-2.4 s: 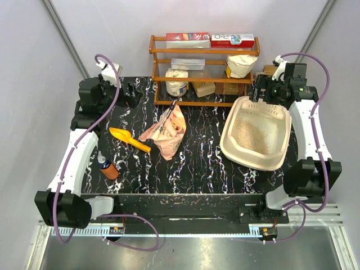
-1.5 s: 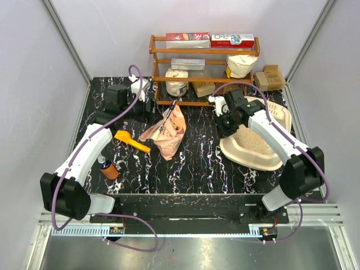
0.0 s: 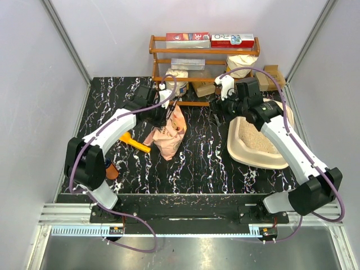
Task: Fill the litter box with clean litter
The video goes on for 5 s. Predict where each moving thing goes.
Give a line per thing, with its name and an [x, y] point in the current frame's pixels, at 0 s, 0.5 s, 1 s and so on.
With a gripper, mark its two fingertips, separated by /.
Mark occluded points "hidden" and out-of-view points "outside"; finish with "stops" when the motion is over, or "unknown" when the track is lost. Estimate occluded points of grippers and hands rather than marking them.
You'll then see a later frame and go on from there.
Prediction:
pink cat litter bag: [168, 133] [169, 139] stops
black bag clip: [169, 114] [178, 123] [182, 127] [183, 128] [185, 128] [184, 126] [187, 127] [207, 145] [209, 160] [209, 167] [210, 168]
robot's left gripper: [166, 124]/[166, 124] [168, 130]/[168, 130] [169, 135]/[169, 135] [154, 107]/[168, 120] [140, 108]/[155, 111] [141, 107]/[156, 111] [141, 108]/[156, 111] [138, 109]/[153, 110] [132, 123]/[146, 116] [137, 128]/[147, 118] [148, 111]/[149, 110]
robot's right gripper: [209, 119]/[221, 110] [211, 113]/[223, 102] [206, 123]/[214, 110] [194, 127]/[194, 111] [184, 131]/[182, 120] [184, 127]/[183, 122] [185, 120]/[185, 120] [207, 145]/[207, 145] [208, 160]/[208, 159] [207, 158]/[213, 153] [196, 112]/[203, 104]

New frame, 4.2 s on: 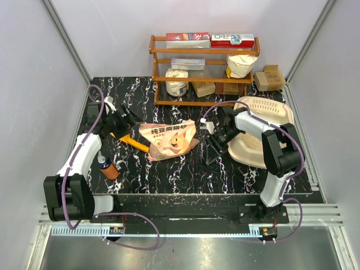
pink cat litter bag: [169, 140] [169, 140] [169, 140] [169, 140] [169, 136] [168, 134] [168, 132] [168, 132] [169, 132] [171, 134] [171, 135]
robot's left gripper: [131, 131]/[143, 121] [143, 126]/[149, 116] [149, 107]/[149, 107] [131, 120]/[139, 111] [151, 124]/[152, 122] [152, 113]/[152, 113] [152, 113]/[152, 113] [144, 100]/[150, 103] [155, 109]/[158, 120] [163, 122]/[163, 122] [160, 126]/[160, 126]
robot's right gripper: [207, 163]/[211, 161] [203, 137]/[210, 129] [189, 104]/[196, 97] [175, 108]/[182, 100] [185, 113]/[194, 103] [179, 109]/[184, 98] [168, 118]/[169, 111] [166, 108]/[166, 108] [163, 110]/[163, 110] [179, 106]/[187, 95] [184, 123]/[196, 117]

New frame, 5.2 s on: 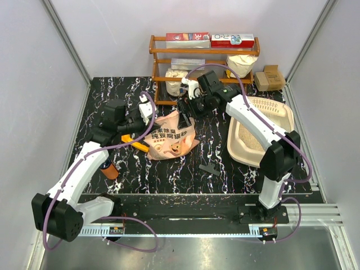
pink cat litter bag: [172, 136] [172, 136] [172, 137] [172, 137] [175, 132] [178, 120] [179, 114] stops
robot's left gripper: [161, 126]/[161, 126] [161, 127]/[161, 127] [161, 127]/[161, 127] [160, 127]/[160, 127] [163, 121]/[163, 121] [166, 103]/[166, 103] [165, 93]/[170, 103] [126, 88]/[142, 102] [116, 116]/[119, 130] [121, 122]/[119, 133] [122, 129]/[121, 135]
robot's right gripper: [180, 127]/[193, 121] [180, 123]/[194, 119] [180, 122]/[194, 119] [188, 127]/[206, 123] [197, 123]/[197, 123] [200, 105]/[200, 105] [198, 107]/[201, 106] [200, 93]/[215, 87] [204, 116]/[217, 104] [209, 115]/[223, 103] [209, 116]/[224, 103]

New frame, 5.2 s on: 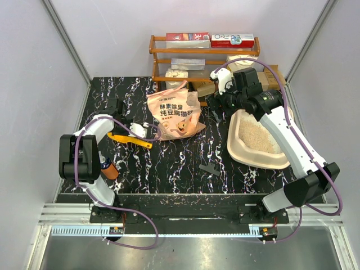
yellow plastic scoop: [129, 140] [149, 134] [169, 128] [178, 115] [183, 110] [185, 109] [186, 109] [190, 106] [205, 92] [209, 87] [202, 93]
robot's left gripper: [122, 130]/[122, 132] [126, 132]/[126, 132] [160, 127]/[160, 127] [171, 114]/[171, 114] [174, 108]/[174, 108] [177, 107]/[177, 107] [178, 106]/[178, 106] [178, 106]/[179, 107] [155, 75]/[165, 92] [168, 89]/[172, 104] [172, 98]/[172, 99]
robot's right gripper: [210, 116]/[224, 104] [212, 110]/[228, 100] [201, 95]/[214, 89] [196, 104]/[205, 102] [190, 106]/[198, 104] [191, 101]/[198, 99] [192, 100]/[198, 99] [192, 100]/[195, 100] [210, 84]/[213, 83] [211, 80]/[215, 78] [204, 82]/[207, 81]

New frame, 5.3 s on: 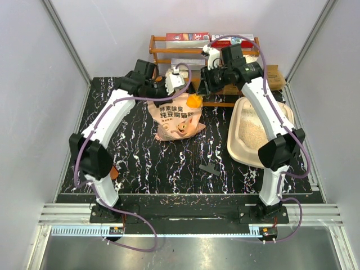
yellow plastic scoop: [199, 96] [199, 109] [197, 111] [195, 110] [195, 106] [199, 103] [203, 103] [207, 102] [211, 101] [216, 100] [231, 97]
robot's left gripper: [172, 101]/[172, 101] [177, 114]/[177, 114] [176, 111]/[176, 111] [179, 109]/[179, 109] [176, 108]/[176, 108] [174, 106]/[174, 106] stops
robot's right gripper: [198, 94]/[201, 92] [199, 108]/[202, 107] [194, 109]/[198, 108] [189, 111]/[193, 111] [191, 102]/[192, 104] [209, 98]/[210, 101] [214, 98]/[214, 101] [216, 95]/[216, 98] [221, 96]/[221, 99] [226, 95]/[226, 98] [244, 92]/[244, 95]

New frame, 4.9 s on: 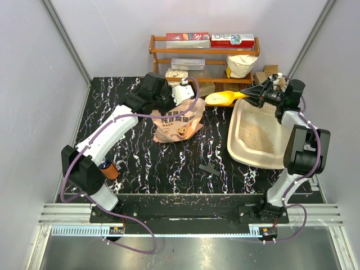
yellow plastic scoop: [227, 97] [245, 99] [261, 105] [274, 115] [279, 125] [286, 120] [263, 93] [229, 92] [202, 106] [196, 111] [191, 111]
robot's left gripper: [174, 105]/[174, 105] [175, 105]/[175, 105] [176, 105]/[176, 105] [177, 107]/[177, 107] [177, 110]/[178, 110] [178, 112]/[178, 112] [178, 113]/[178, 113] [177, 114]/[177, 114] stops
robot's right gripper: [241, 92]/[240, 95] [261, 94]/[259, 97] [278, 103]/[277, 106] [288, 115]/[287, 118] [291, 123]/[293, 126] [297, 117]/[300, 120] [278, 93]/[282, 93] [221, 89]/[223, 87] [201, 101]/[204, 99] [190, 109]/[194, 109] [186, 105]/[188, 106]

